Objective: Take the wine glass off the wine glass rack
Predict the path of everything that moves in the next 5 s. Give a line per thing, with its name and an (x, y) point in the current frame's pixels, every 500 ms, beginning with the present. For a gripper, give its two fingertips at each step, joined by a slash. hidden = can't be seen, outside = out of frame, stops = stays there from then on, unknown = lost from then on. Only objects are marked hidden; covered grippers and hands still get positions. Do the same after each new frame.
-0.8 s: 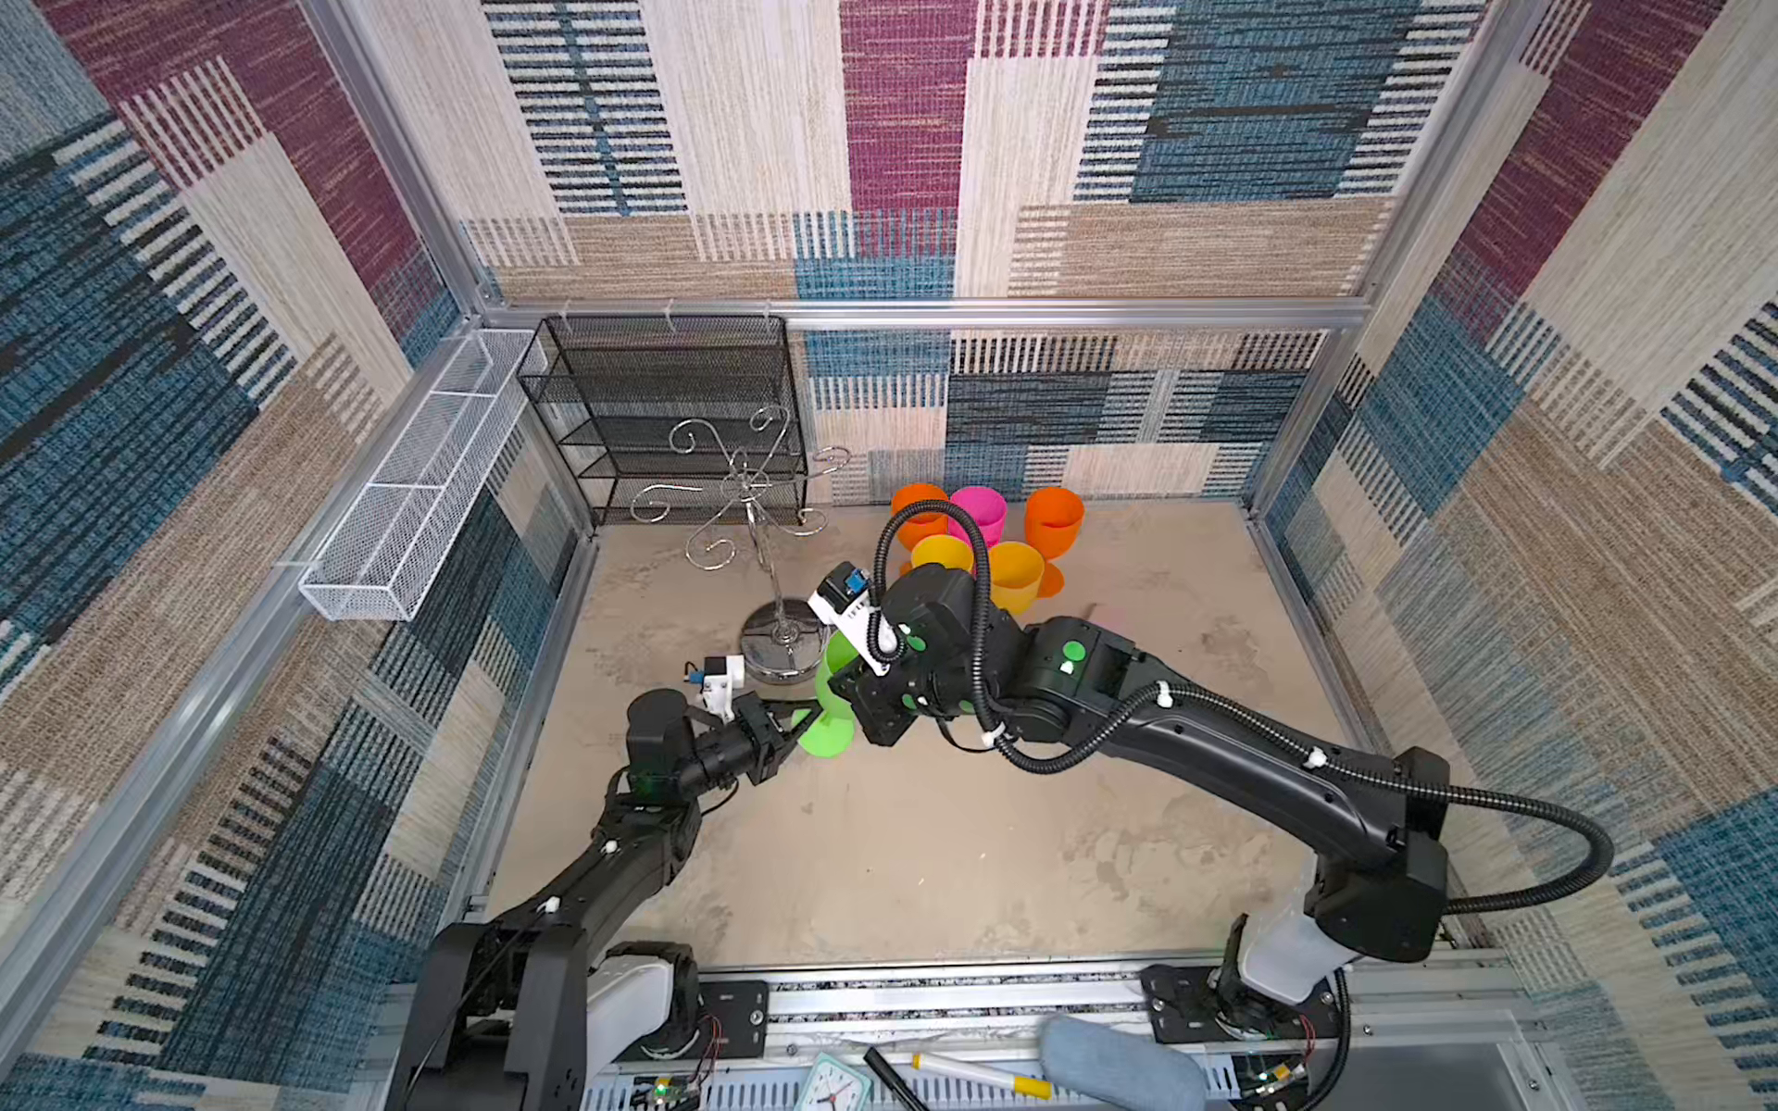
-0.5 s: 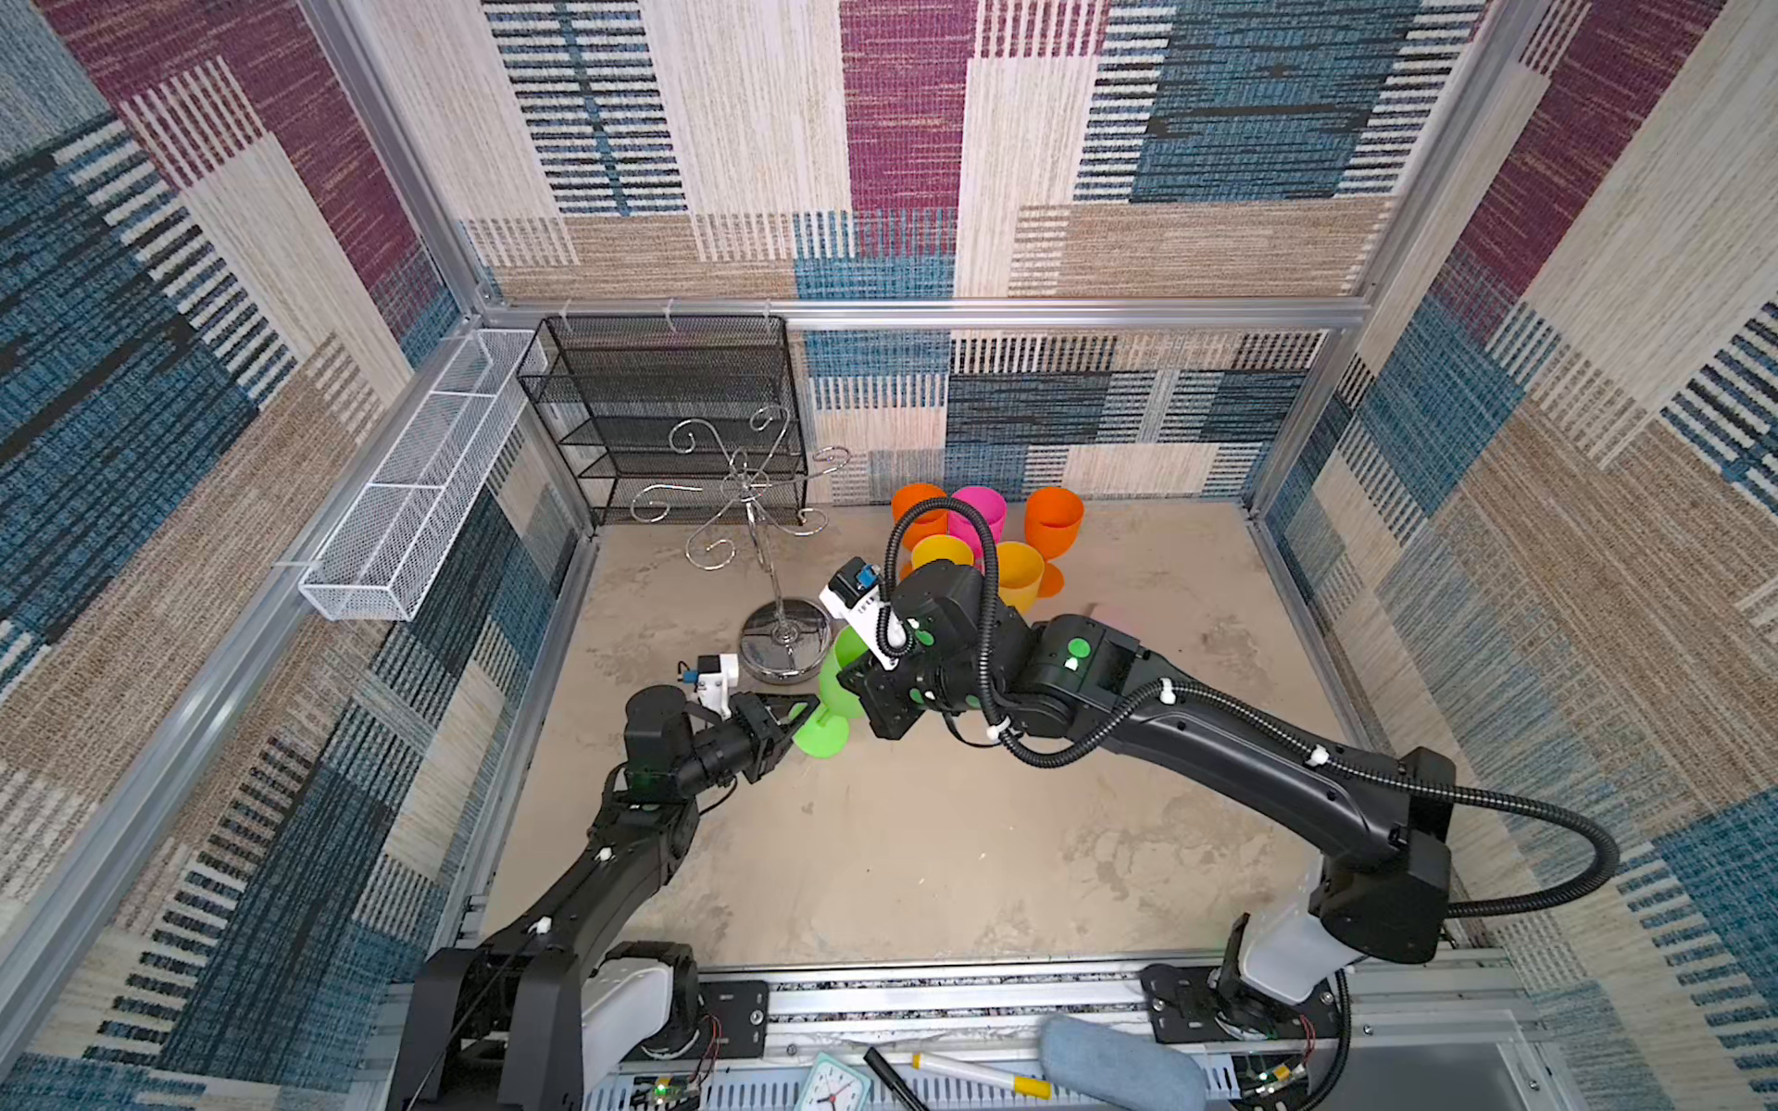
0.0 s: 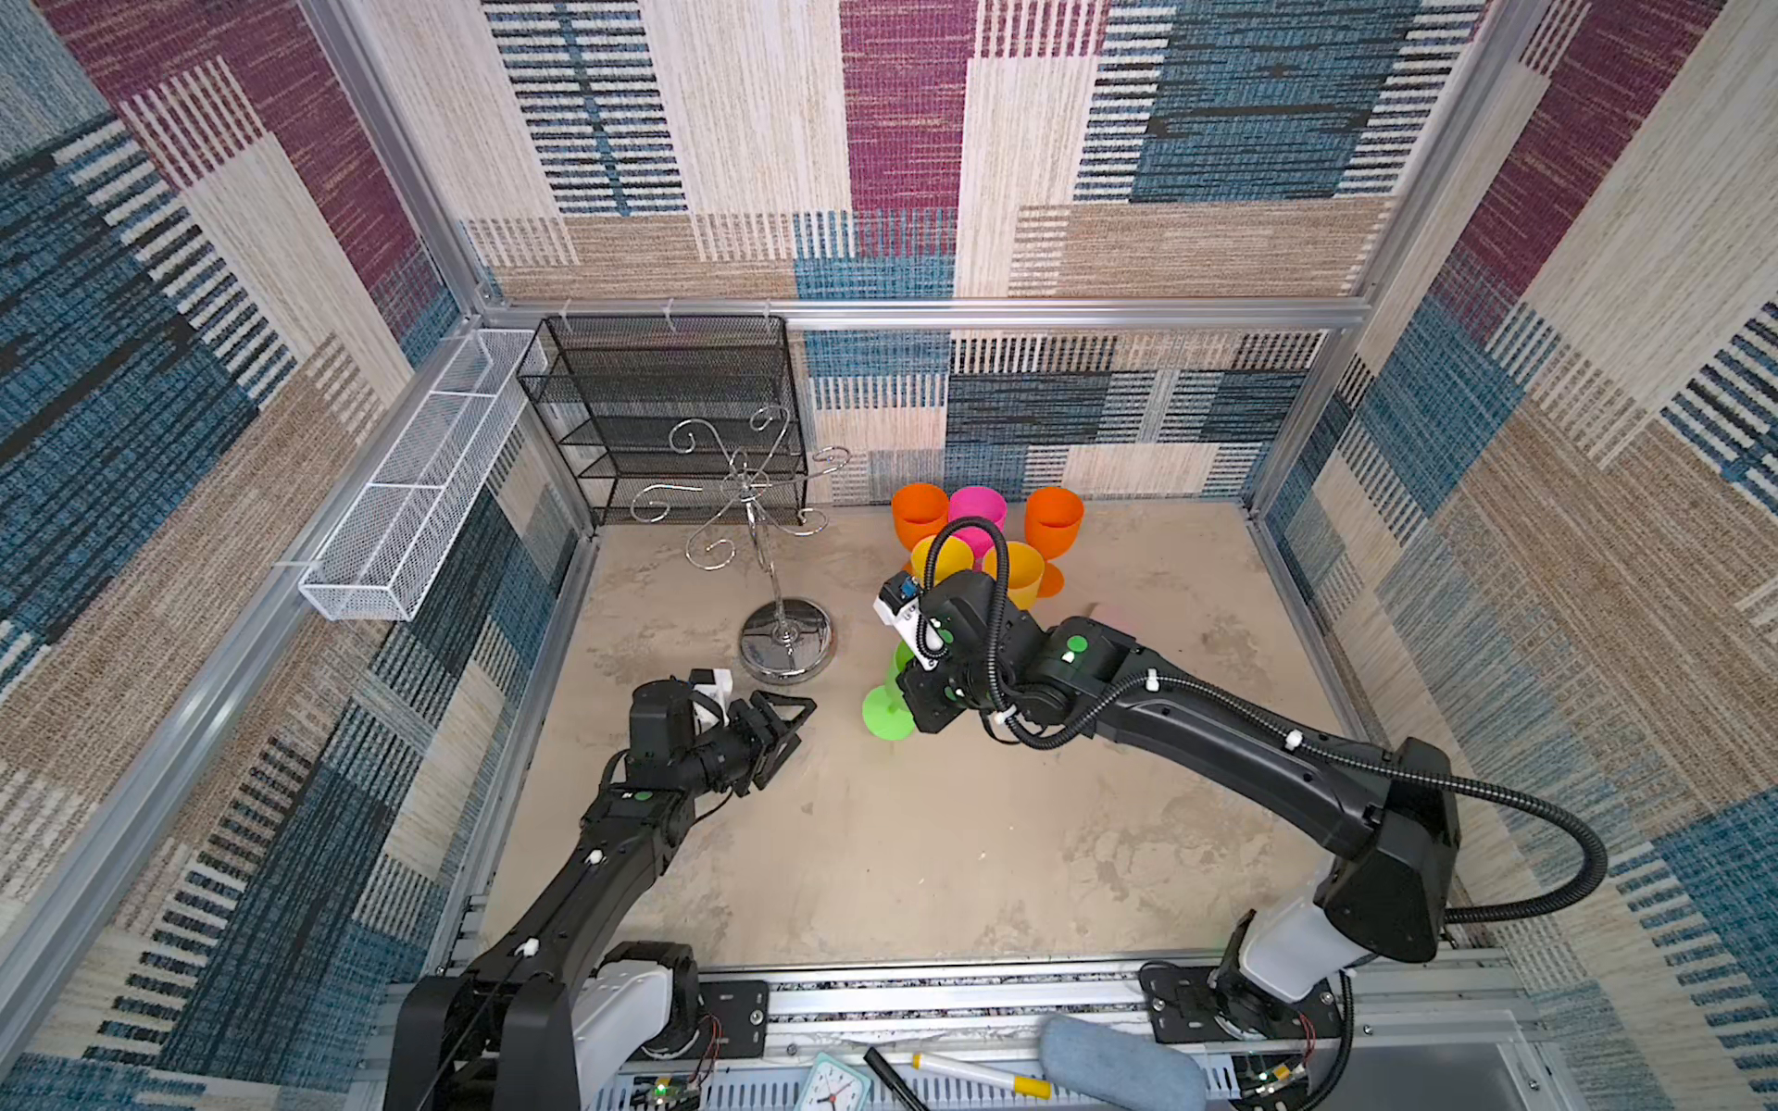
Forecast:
green plastic wine glass: (908, 669) (975, 647) (984, 637) stops
robot's left gripper: (798, 737)/(813, 704) (794, 738)/(811, 705) (791, 738)/(809, 706) (754, 694)/(787, 663) (675, 683)/(722, 647) (634, 687)/(685, 650) (650, 688)/(702, 670) (665, 681)/(715, 669) (668, 679)/(720, 671) (658, 676)/(725, 668) (664, 665)/(731, 659)
robot's right gripper: (899, 684)/(900, 683) (951, 661)/(953, 660) (964, 644)/(971, 640) (939, 616)/(998, 583) (1148, 566)/(1234, 572) (1249, 633)/(1323, 673) (1214, 651)/(1282, 682) (1197, 642)/(1267, 666) (1168, 644)/(1241, 657) (1169, 642)/(1242, 654) (1150, 648)/(1223, 653)

